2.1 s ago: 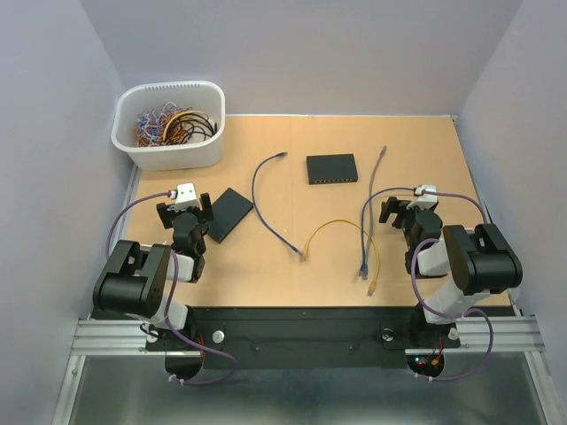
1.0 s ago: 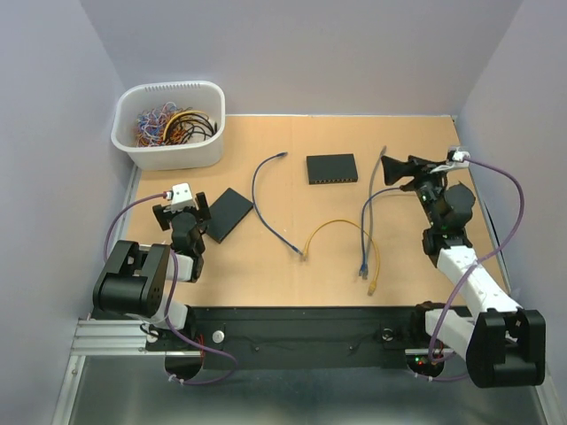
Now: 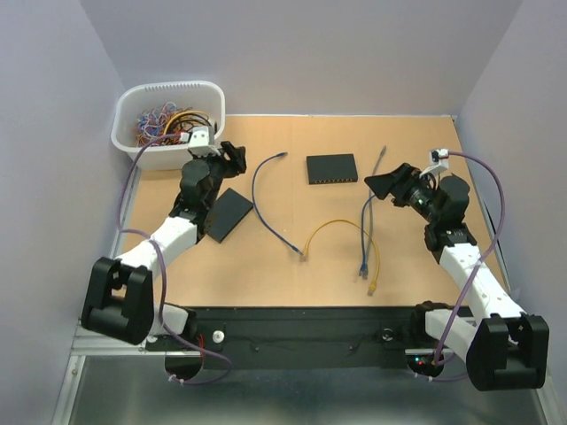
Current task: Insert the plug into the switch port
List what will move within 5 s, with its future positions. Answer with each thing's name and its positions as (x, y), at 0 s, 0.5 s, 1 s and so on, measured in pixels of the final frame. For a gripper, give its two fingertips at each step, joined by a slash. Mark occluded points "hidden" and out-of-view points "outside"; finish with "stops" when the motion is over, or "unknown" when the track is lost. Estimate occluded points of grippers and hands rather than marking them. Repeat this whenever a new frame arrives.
blue ethernet cable: (259, 208) (259, 208) (259, 208) (265, 214) (274, 224) (278, 237) (278, 249) (279, 253) (285, 257) (302, 258) (323, 264)
robot's left gripper: (224, 148)/(243, 146) (257, 148)/(270, 148) (258, 161)/(272, 161) (263, 166)/(263, 166) (268, 180)/(268, 180) (277, 193)/(277, 193) (281, 194)/(281, 194) (285, 198)/(285, 198) (288, 202)/(288, 202) (302, 214)/(304, 213) (275, 202)/(287, 204)
robot's right gripper: (366, 178)/(382, 182) (363, 184)/(379, 188) (362, 187)/(378, 191) (361, 188)/(377, 193) (355, 185)/(365, 191) (324, 181)/(328, 183) (308, 175)/(311, 177) (300, 172)/(303, 172) (293, 170)/(294, 170) (285, 174)/(285, 174) (289, 195)/(291, 195)

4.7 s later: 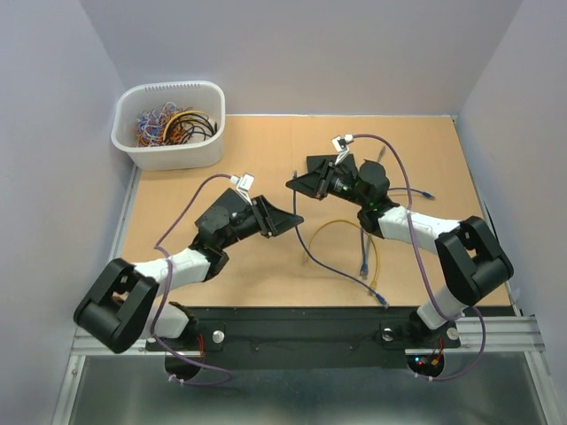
blue ethernet cable: (313, 257) (330, 269) (327, 269) (324, 269) (322, 270) (320, 272) (316, 275) stops
robot's left gripper: (297, 217)/(302, 217) (261, 194)/(276, 195) (265, 205)/(280, 205) (267, 202)/(281, 202) (271, 202)/(281, 201) (278, 200)/(278, 200) (269, 207)/(269, 207) stops
robot's right gripper: (286, 182)/(287, 182) (287, 204)/(289, 204) (277, 213)/(279, 212) (275, 213)/(277, 212) (270, 219)/(272, 218) (269, 218)/(272, 216) (271, 210)/(280, 205) (268, 216)/(275, 213) (266, 221)/(272, 218) stops

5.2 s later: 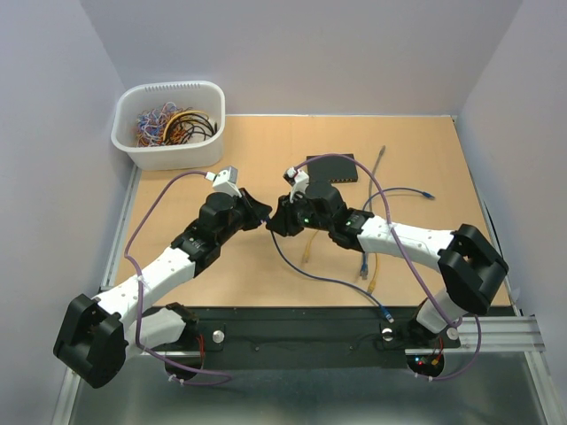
blue ethernet cable: (315, 276) (315, 276) (321, 278) (328, 283) (335, 292) (333, 300) (333, 302) (332, 299) (330, 299) stops
black network switch: hidden hidden (225, 215) (225, 215) (225, 215) (237, 219) (250, 220) (251, 221) (251, 223) (250, 225) (249, 228)
robot's left gripper: (269, 207)/(269, 207) (268, 207)/(268, 207) (211, 206)/(232, 194) (186, 225)/(203, 207) (202, 206)/(217, 191) (221, 211)/(236, 199) (238, 210)/(254, 201) (238, 212)/(253, 203) stops
robot's right gripper: (266, 225)/(269, 223) (267, 224)/(269, 223) (270, 230)/(271, 229) (268, 240)/(270, 239) (271, 243)/(273, 242) (277, 243)/(279, 242) (276, 247)/(278, 246) (273, 253)/(274, 251) (269, 253)/(270, 252) (263, 259)/(265, 257) (262, 256)/(264, 255)

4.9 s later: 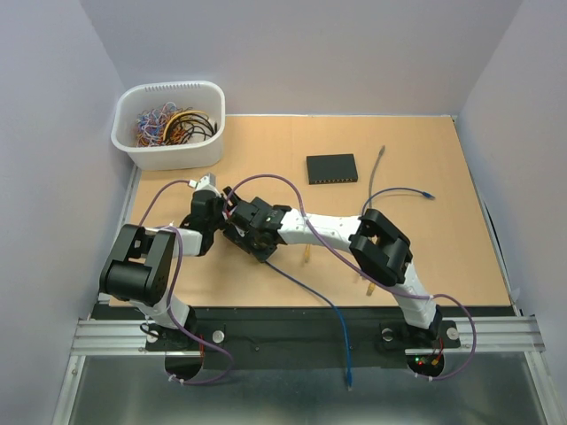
blue ethernet cable: (329, 302) (328, 305) (329, 308) (329, 311) (330, 315) (325, 319) (318, 323) (300, 331) (286, 335) stops
black network switch: (249, 228) (249, 229) (251, 232) (252, 235) (252, 238) (252, 240) (251, 241) (249, 239) (243, 237) stops
robot's left gripper: (237, 215)/(251, 207) (238, 215)/(252, 208) (238, 218)/(252, 210) (237, 224)/(250, 215) (234, 229)/(246, 219) (225, 232)/(237, 221) (231, 229)/(241, 217) (233, 228)/(241, 215) (242, 224)/(255, 212) (225, 217)/(240, 205) (220, 214)/(235, 201)
robot's right gripper: (262, 256)/(264, 255) (265, 255)/(266, 253) (268, 257)/(269, 255) (264, 264)/(265, 262) (262, 266)/(264, 264) (256, 268)/(258, 267) (247, 268)/(249, 266) (235, 263)/(237, 261) (239, 266)/(252, 251) (287, 216)/(306, 215) (272, 230)/(289, 229)

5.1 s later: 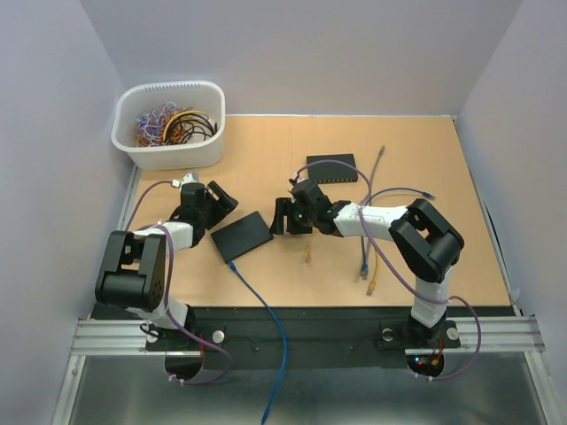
blue ethernet cable: (283, 335) (283, 335) (290, 326) (307, 303) (310, 298) stops
black network switch: (242, 236) (241, 236) (238, 234) (234, 229) stops
yellow ethernet cable: (357, 228) (357, 228) (357, 228) (357, 228) (357, 228) (357, 228) (357, 228) (365, 234) (351, 227) (314, 184) (319, 223)
blue ethernet cable: (369, 202) (369, 202) (369, 202) (369, 202) (369, 202) (369, 202) (369, 202) (369, 203) (357, 201) (351, 250) (330, 265)
robot's left gripper: (221, 214)/(236, 202) (223, 213)/(238, 201) (225, 212)/(239, 201) (225, 207)/(240, 196) (217, 191)/(233, 181) (272, 219)/(288, 218) (298, 252)/(312, 253) (311, 257)/(311, 257) (293, 228)/(294, 228) (268, 202)/(269, 203) (258, 216)/(259, 216)
robot's right gripper: (271, 232)/(288, 231) (262, 240)/(277, 241) (248, 233)/(263, 234) (247, 217)/(262, 218) (260, 214)/(277, 213) (316, 178)/(343, 178) (331, 195)/(359, 195) (331, 196)/(358, 197) (306, 202)/(329, 201) (288, 203)/(301, 191) (282, 221)/(280, 207)

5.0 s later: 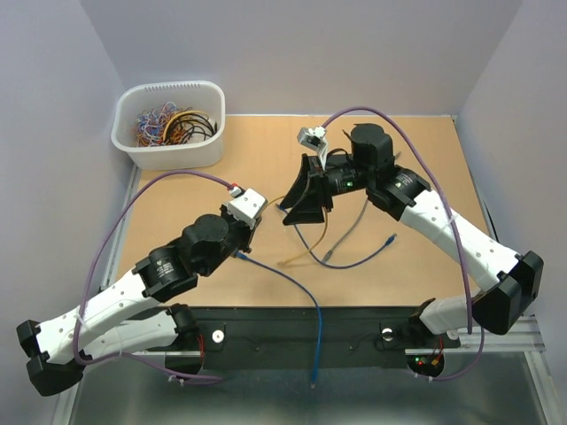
yellow ethernet cable: (319, 223) (317, 213) (326, 223) (320, 225) (316, 225) (323, 229) (333, 219) (334, 213) (334, 213) (335, 219) (335, 220)
robot's left gripper: (258, 216)/(259, 216) (260, 218)/(261, 219) (264, 221)/(265, 223) (259, 219)/(260, 220) (259, 218)/(260, 219) (242, 194)/(274, 211) (261, 161)/(278, 161) (292, 178)/(293, 169) stops
robot's right gripper: (282, 221)/(280, 207) (268, 213)/(270, 206) (263, 209)/(265, 203) (268, 224)/(268, 220) (265, 219)/(265, 219) (276, 208)/(276, 208) (298, 191)/(298, 191) (303, 178)/(303, 178) (300, 181)/(300, 181) (302, 187)/(302, 187) (300, 190)/(300, 190)

